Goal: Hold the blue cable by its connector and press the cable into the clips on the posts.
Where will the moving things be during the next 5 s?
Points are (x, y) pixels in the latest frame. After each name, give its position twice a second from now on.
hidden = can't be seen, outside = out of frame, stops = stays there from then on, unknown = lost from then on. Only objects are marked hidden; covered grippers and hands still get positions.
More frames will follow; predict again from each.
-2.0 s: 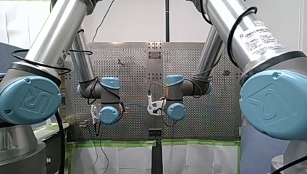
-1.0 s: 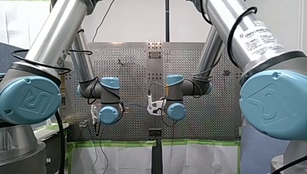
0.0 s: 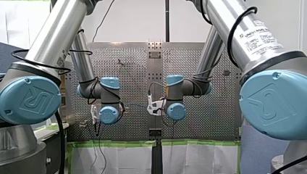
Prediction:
blue cable: (103, 129) (103, 129) (103, 129) (103, 129) (103, 129) (102, 131) (100, 135) (99, 136) (100, 137) (101, 134) (102, 126)
robot's left gripper: (121, 106) (121, 106) (121, 106) (121, 106) (121, 106) (119, 108) (116, 118) (116, 118) (116, 118) (118, 112) (118, 104)
robot's right gripper: (164, 103) (164, 103) (164, 103) (164, 103) (164, 103) (163, 103) (163, 103) (165, 109) (170, 126) (165, 117) (159, 101)

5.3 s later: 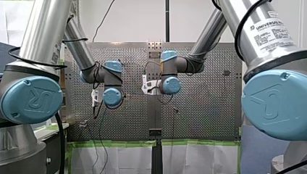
blue cable: (102, 122) (99, 115) (96, 110) (94, 106) (94, 104) (94, 103) (94, 102) (95, 104) stops
robot's left gripper: (120, 94) (118, 82) (113, 78) (110, 71) (109, 68) (108, 58) (110, 63) (109, 63) (110, 65) (112, 61) (112, 63)
robot's right gripper: (157, 89) (155, 72) (154, 70) (150, 72) (146, 68) (144, 59) (144, 63) stops

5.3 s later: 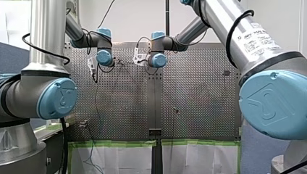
blue cable: (96, 104) (98, 104) (101, 103) (99, 103) (98, 102) (98, 102) (99, 103) (101, 103) (106, 102) stops
robot's left gripper: (112, 62) (112, 63) (112, 62) (110, 63) (109, 64) (109, 67) (108, 67) (111, 62) (116, 60) (117, 59) (118, 59)
robot's right gripper: (144, 62) (144, 61) (146, 63) (148, 64) (149, 64) (149, 64) (150, 65) stops

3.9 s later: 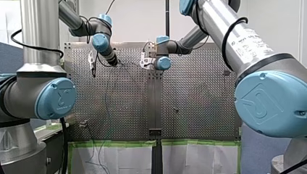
robot's left gripper: (116, 61) (117, 59) (118, 58) (121, 56) (125, 58) (126, 61) (128, 60) (128, 61) (128, 60) (128, 61) (133, 70)
robot's right gripper: (151, 65) (151, 65) (151, 66) (152, 66) (154, 66) (154, 67) (154, 67) (155, 67) (155, 67) (156, 67) (160, 71)

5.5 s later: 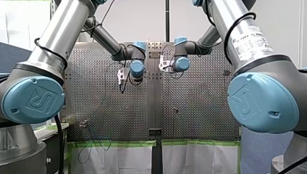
blue cable: (106, 95) (112, 93) (108, 89) (110, 88) (111, 86) (112, 85) (113, 84) (114, 83) stops
robot's left gripper: (139, 78) (147, 76) (151, 89) (156, 97) (163, 98) (164, 108) (164, 115) (168, 112) (169, 118) (171, 115) (171, 113)
robot's right gripper: (171, 69) (173, 78) (175, 87) (182, 97) (191, 105) (193, 111) (194, 111) (195, 113) (195, 110) (196, 108) (197, 108)

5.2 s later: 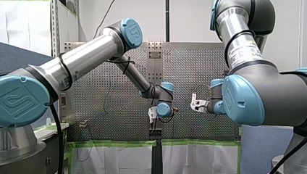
robot's left gripper: (171, 112) (172, 109) (171, 111) (172, 108) (169, 107) (169, 111) (169, 110) (165, 112) (165, 112) (172, 105) (173, 109)

